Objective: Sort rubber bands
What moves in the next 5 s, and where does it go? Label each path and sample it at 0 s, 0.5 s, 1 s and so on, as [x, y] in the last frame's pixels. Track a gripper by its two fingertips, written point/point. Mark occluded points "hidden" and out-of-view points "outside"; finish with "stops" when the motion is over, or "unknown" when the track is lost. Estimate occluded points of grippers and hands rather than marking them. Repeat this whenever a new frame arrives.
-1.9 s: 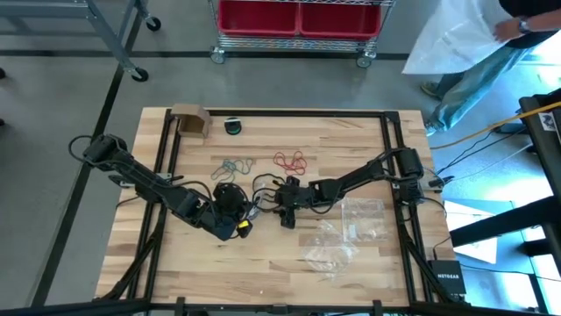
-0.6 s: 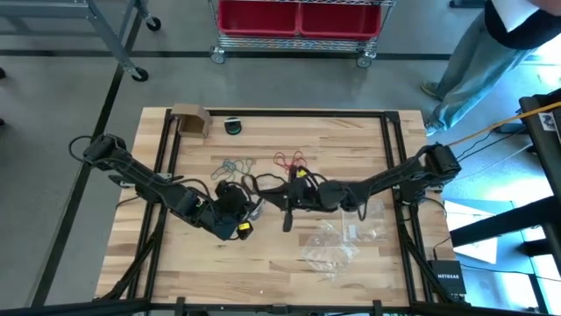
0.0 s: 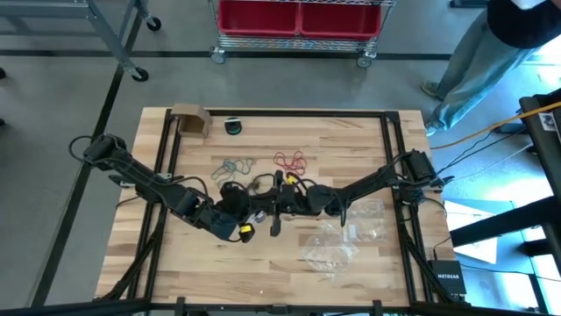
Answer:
clear plastic bag: [255, 211] [252, 211] [255, 200] [259, 187] [257, 183] [255, 183] [253, 186] [252, 188] [250, 190] [247, 192] [243, 190]
dark rubber band: [251, 190] [247, 205] [248, 205] [249, 197] [248, 190] [250, 190] [252, 194] [255, 198] [253, 199] [251, 198] [248, 193]
robot's left gripper: [261, 206]/[261, 206] [258, 203]/[258, 203] [253, 201]/[253, 201] [252, 194]/[252, 194] [253, 196]/[253, 196] [255, 199]/[255, 199] [255, 202]/[255, 202] [261, 203]/[261, 203] [262, 204]/[262, 204] [260, 204]/[260, 204] [252, 201]/[252, 201]
robot's right gripper: [246, 200]/[246, 200] [246, 204]/[246, 204] [250, 201]/[250, 201] [255, 201]/[255, 201] [256, 196]/[256, 196] [253, 199]/[253, 199] [256, 188]/[256, 188] [256, 187]/[257, 187] [251, 195]/[256, 190] stops

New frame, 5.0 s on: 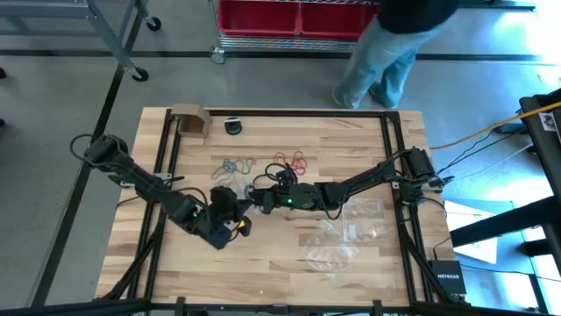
clear plastic bag: [243, 190] [248, 194] [250, 197] [250, 198] [251, 198] [251, 198] [251, 198] [254, 203] [254, 205] [255, 198] [255, 192]
dark rubber band: [248, 193] [253, 204] [258, 213] [263, 221] [266, 224] [266, 224] [271, 225] [264, 209] [257, 191] [252, 191] [255, 208]
robot's right gripper: [249, 195]/[253, 192] [250, 195]/[254, 191] [254, 204]/[257, 196] [277, 213]/[279, 203] [276, 229]/[275, 212] [276, 229]/[271, 215] [276, 226]/[275, 225] [262, 218]/[262, 218] [254, 198]/[254, 198] [251, 192]/[251, 192] [254, 214]/[254, 214]

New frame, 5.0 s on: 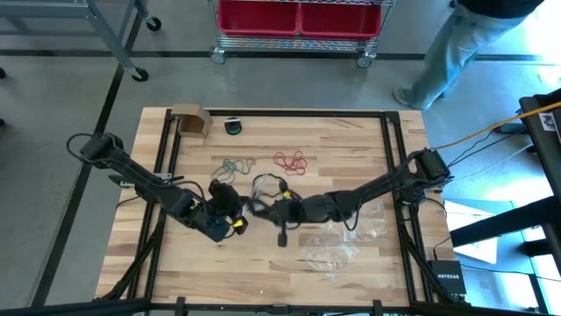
clear plastic bag: [255, 192] [252, 197] [252, 197] [252, 198] [252, 199] stops
dark rubber band: [255, 208] [266, 218] [266, 219] [264, 224] [264, 226] [264, 226] [264, 227] [265, 228] [262, 219] [257, 205] [252, 198]
robot's right gripper: [254, 214]/[254, 214] [267, 225]/[267, 221] [272, 231]/[272, 215] [273, 236]/[274, 219] [271, 239]/[271, 223] [275, 243]/[275, 224] [279, 242]/[278, 222] [280, 240]/[281, 225] [278, 227]/[279, 227] [274, 207]/[274, 206] [248, 195]/[248, 195]

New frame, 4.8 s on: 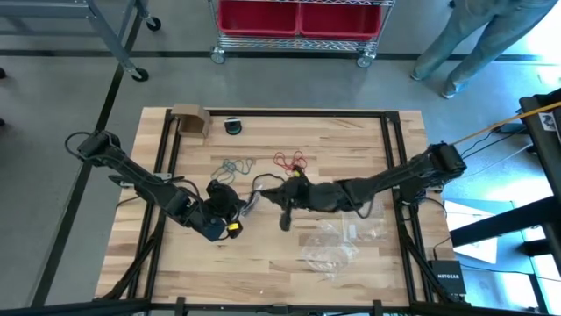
clear plastic bag: [251, 202] [248, 204] [246, 207] [244, 208] [243, 206] [243, 197] [246, 186] [248, 184] [242, 184] [238, 188] [235, 189]
dark rubber band: [254, 196] [249, 202] [243, 208] [239, 210] [237, 207] [237, 204] [237, 201] [236, 196] [234, 203] [236, 204] [238, 205]
robot's left gripper: [246, 203]/[246, 203] [246, 202]/[246, 202] [246, 201]/[246, 201] [246, 203]/[246, 203] [243, 200]/[243, 200] [239, 197]/[239, 197] [239, 197]/[239, 197] [237, 190]/[237, 190] [232, 197]/[232, 197] [232, 203]/[232, 203] [235, 202]/[235, 202]
robot's right gripper: [260, 193]/[260, 193] [240, 196]/[240, 196] [236, 198]/[236, 198] [235, 197]/[235, 197] [237, 200]/[237, 200] [240, 203]/[240, 203] [244, 201]/[244, 201] [247, 201]/[247, 201] [246, 198]/[246, 197] [249, 189]/[249, 189] [246, 197]/[246, 197]

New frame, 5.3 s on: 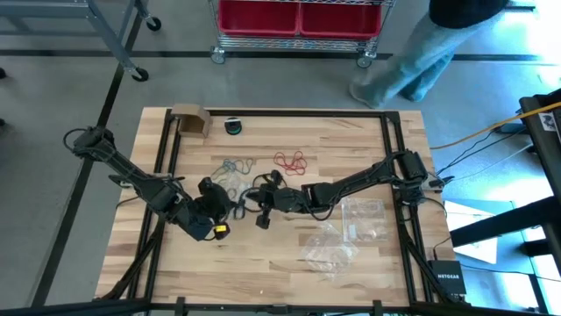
clear plastic bag: [233, 187] [234, 191] [233, 193] [234, 190] [235, 187] [242, 191] [244, 192] [245, 191] [244, 188] [242, 191] [241, 195]
robot's right gripper: [248, 193]/[248, 193] [249, 187]/[249, 187] [249, 192]/[249, 192] [245, 194]/[249, 187] [244, 202]/[247, 193] [247, 226]/[245, 216] [240, 219]/[239, 210] [235, 220]/[233, 211] [234, 211]/[234, 211] [240, 201]/[240, 201] [238, 202]/[238, 201]

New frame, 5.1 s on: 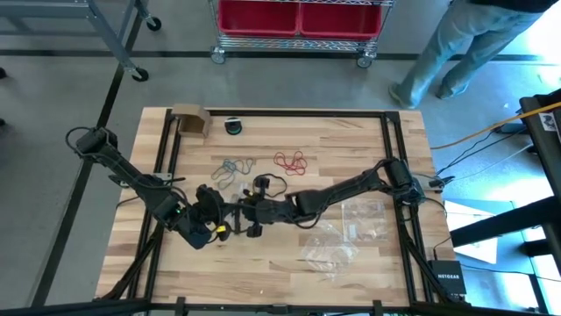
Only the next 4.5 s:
clear plastic bag: [240, 196] [243, 197] [244, 199] [244, 200] [245, 201] [245, 202] [244, 204] [242, 207] [246, 205] [247, 205]
robot's right gripper: [238, 203]/[238, 199] [244, 221]/[244, 211] [251, 235]/[252, 225] [236, 231]/[239, 222] [229, 229]/[233, 221] [229, 223]/[233, 215] [230, 224]/[231, 224] [233, 221]/[233, 220] [237, 208]/[237, 208] [241, 200]/[242, 200]

